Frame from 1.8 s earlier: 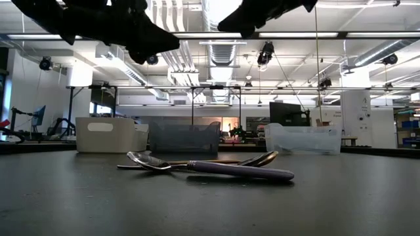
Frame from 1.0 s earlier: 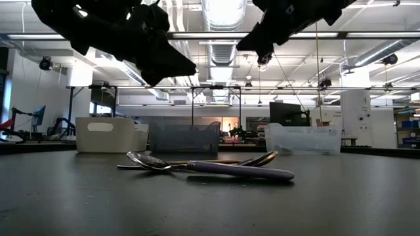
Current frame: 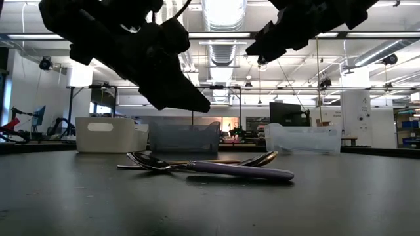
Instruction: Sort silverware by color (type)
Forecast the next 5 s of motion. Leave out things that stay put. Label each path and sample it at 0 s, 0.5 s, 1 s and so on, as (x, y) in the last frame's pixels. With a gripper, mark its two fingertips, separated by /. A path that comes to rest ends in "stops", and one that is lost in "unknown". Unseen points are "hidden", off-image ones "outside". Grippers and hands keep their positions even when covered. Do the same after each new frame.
left gripper: (209, 109)/(208, 105) (217, 109)/(218, 105) (222, 109)/(224, 105) (219, 106)/(221, 101) (212, 106)/(215, 101) (201, 114)/(204, 108) (189, 133)/(194, 128) (157, 156)/(169, 150) (141, 140)/(153, 135) stops
right gripper: (246, 52)/(248, 50) (251, 66)/(254, 63) (255, 79)/(258, 76) (252, 87)/(255, 83) (257, 83)/(260, 80) (259, 66)/(263, 56) (224, 80)/(228, 73) (200, 101)/(198, 94) (202, 108)/(198, 101) (198, 127)/(193, 118) (193, 145)/(189, 136)

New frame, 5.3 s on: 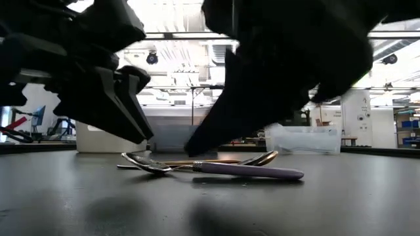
purple-handled spoon: (213, 168) (213, 168) (212, 168) (207, 168) (186, 130) (180, 92) (190, 73) (198, 63) (203, 68) (187, 46) (170, 24)
left gripper: (140, 142)/(151, 137) (139, 72)/(143, 68) (138, 16)/(136, 13) outside outside outside outside outside outside (131, 24)/(130, 21) (136, 9)/(133, 6)
right gripper: (190, 155)/(186, 147) (194, 167)/(190, 158) (199, 177)/(194, 168) (198, 177)/(192, 170) (177, 136)/(171, 130) (172, 96)/(167, 92) (187, 76)/(183, 73) (197, 66)/(195, 63) (201, 71)/(199, 68) (183, 47)/(184, 44) (165, 23)/(166, 21)

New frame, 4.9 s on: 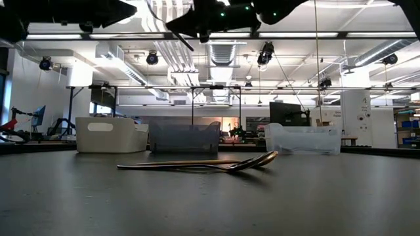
purple-handled spoon: (171, 27) (167, 12) (167, 11) (166, 11) (163, 18) (152, 25) (139, 59) (134, 91) (131, 108) (127, 117) (121, 121)
left gripper: (136, 10)/(133, 8) (137, 2)/(135, 0) (150, 1)/(147, 0) (161, 0)/(159, 0) (164, 1)/(163, 0) (157, 11)/(155, 8) (147, 52)/(145, 50) (144, 87)/(141, 85) (142, 107)/(139, 105) (139, 118)/(136, 116) (132, 123)/(130, 121)
right gripper: (167, 27)/(167, 24) (159, 10)/(161, 7) (159, 8)/(160, 6) (159, 9)/(160, 6) (160, 16)/(163, 13) (165, 24)/(169, 17) (192, 52)/(194, 30) (206, 72)/(209, 46) (208, 78)/(213, 52) stops

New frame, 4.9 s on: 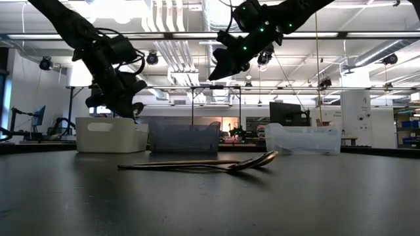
left gripper: (135, 122)/(132, 120) (128, 125)/(126, 123) (127, 126)/(127, 123) (129, 119)/(132, 116) (137, 100)/(141, 97) (145, 82)/(147, 78) (153, 63)/(153, 59) (157, 51)/(156, 46) (157, 49)/(155, 43) (157, 46)/(155, 39) (157, 46)/(155, 38)
right gripper: (209, 80)/(214, 53) (209, 80)/(214, 53) (209, 80)/(214, 53) (210, 82)/(213, 60) (211, 87)/(210, 77) (211, 84)/(209, 76) (210, 76)/(207, 63) (210, 80)/(206, 66) (209, 103)/(204, 90) (208, 125)/(202, 115) (206, 150)/(199, 143)

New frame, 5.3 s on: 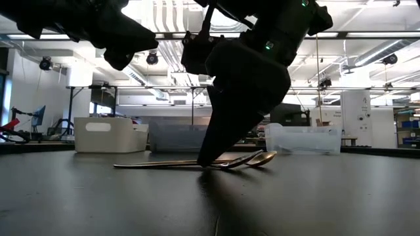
silver spoon: (190, 163) (188, 164) (187, 164) (184, 152) (185, 123) (183, 99) (183, 92) (187, 94) (175, 57) hidden hidden
left gripper: (157, 46)/(155, 38) (157, 46)/(155, 38) (157, 46)/(155, 38) (156, 42)/(151, 31) (157, 66)/(145, 48) (170, 96)/(156, 77) (176, 107)/(168, 95) (178, 104)/(175, 98) (167, 61)/(165, 57) (147, 8)/(144, 8) outside
right gripper: (203, 167)/(198, 162) (199, 168)/(194, 163) (195, 169)/(191, 164) (190, 156)/(186, 152) (194, 127)/(189, 122) (194, 103)/(189, 99) (194, 95)/(189, 91) (195, 81)/(189, 76) outside outside outside

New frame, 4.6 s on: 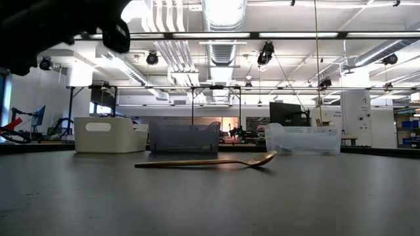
silver spoon: hidden hidden hidden hidden hidden hidden (172, 5) (228, 46) (258, 79) (287, 94) (297, 113)
left gripper: (143, 0)/(140, 0) outside outside outside outside outside (163, 4)/(151, 0) (169, 21)/(167, 6) (187, 29)/(189, 18) (196, 43)/(199, 37) (193, 52)/(196, 47)
right gripper: outside outside outside outside outside outside outside (220, 18)/(224, 16) (247, 58)/(250, 55) (272, 79)/(275, 77) (276, 102)/(279, 100)

